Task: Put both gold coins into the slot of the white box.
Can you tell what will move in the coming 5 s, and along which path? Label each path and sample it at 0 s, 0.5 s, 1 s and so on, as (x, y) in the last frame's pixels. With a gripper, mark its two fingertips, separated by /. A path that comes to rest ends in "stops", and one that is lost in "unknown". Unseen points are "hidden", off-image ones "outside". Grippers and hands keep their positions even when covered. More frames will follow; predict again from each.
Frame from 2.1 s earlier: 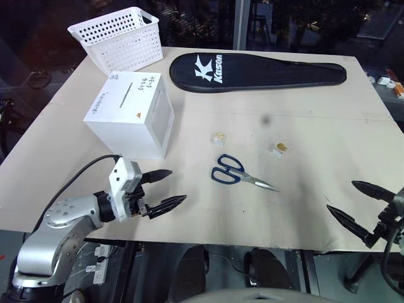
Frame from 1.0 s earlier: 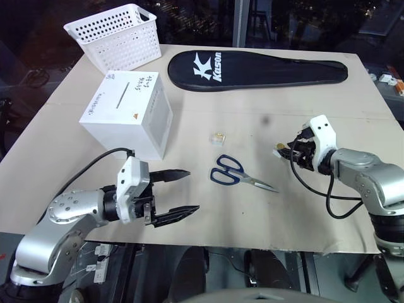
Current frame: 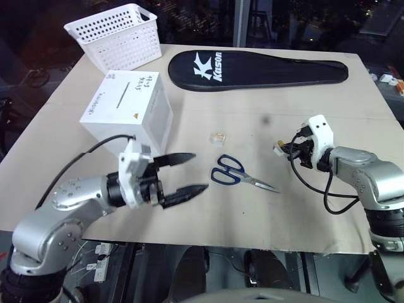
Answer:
gold coin: (281, 145) (257, 141) (234, 145) (228, 144) (215, 131) (157, 86) (115, 76) hidden hidden hidden hidden
left gripper: (196, 155)/(209, 185) (209, 140)/(217, 159) (225, 136)/(228, 146) (226, 139)/(229, 147) (213, 130)/(217, 133) (157, 85)/(159, 88) (116, 74)/(117, 77) (116, 87)/(117, 90) (120, 86)/(120, 90) (127, 86)/(130, 95) (150, 141)/(167, 166)
right gripper: (282, 145)/(280, 148) (260, 141)/(257, 145) (237, 143)/(234, 149) (231, 144)/(228, 149) (238, 133)/(231, 152) (251, 102)/(237, 142) (251, 84)/(236, 126) (247, 82)/(232, 124) (243, 84)/(227, 125) (235, 103)/(220, 136) (220, 127)/(209, 142)

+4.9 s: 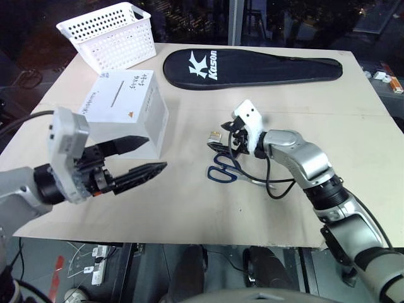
gold coin: (216, 134) (214, 135) (214, 131) (215, 120) (215, 115) (214, 116) (212, 118) (211, 121) (214, 120) (163, 102) (102, 81)
left gripper: (150, 139)/(167, 163) (149, 145)/(167, 171) (152, 138)/(170, 161) (165, 122)/(178, 136) (185, 111)/(193, 119) (196, 115)/(202, 121) (208, 119)/(210, 122) (208, 117)/(211, 124) (210, 119)/(213, 123) (161, 100)/(163, 104) (101, 79)/(102, 82)
right gripper: (221, 126)/(207, 144) (217, 132)/(211, 138) (215, 130)/(213, 133) (218, 118)/(215, 122) (219, 113)/(216, 117) (218, 114)/(215, 119) (217, 116)/(214, 121) (216, 119)/(213, 124) (218, 118)/(215, 123) (229, 101)/(221, 122) (243, 83)/(229, 122)

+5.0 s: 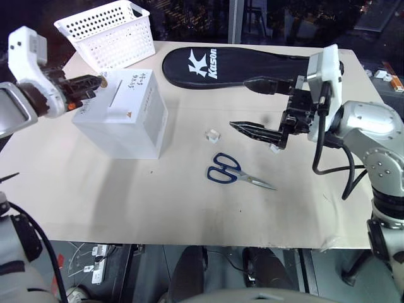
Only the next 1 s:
left gripper: (101, 79)/(102, 82) (110, 84)/(110, 88) (119, 89)/(118, 93)

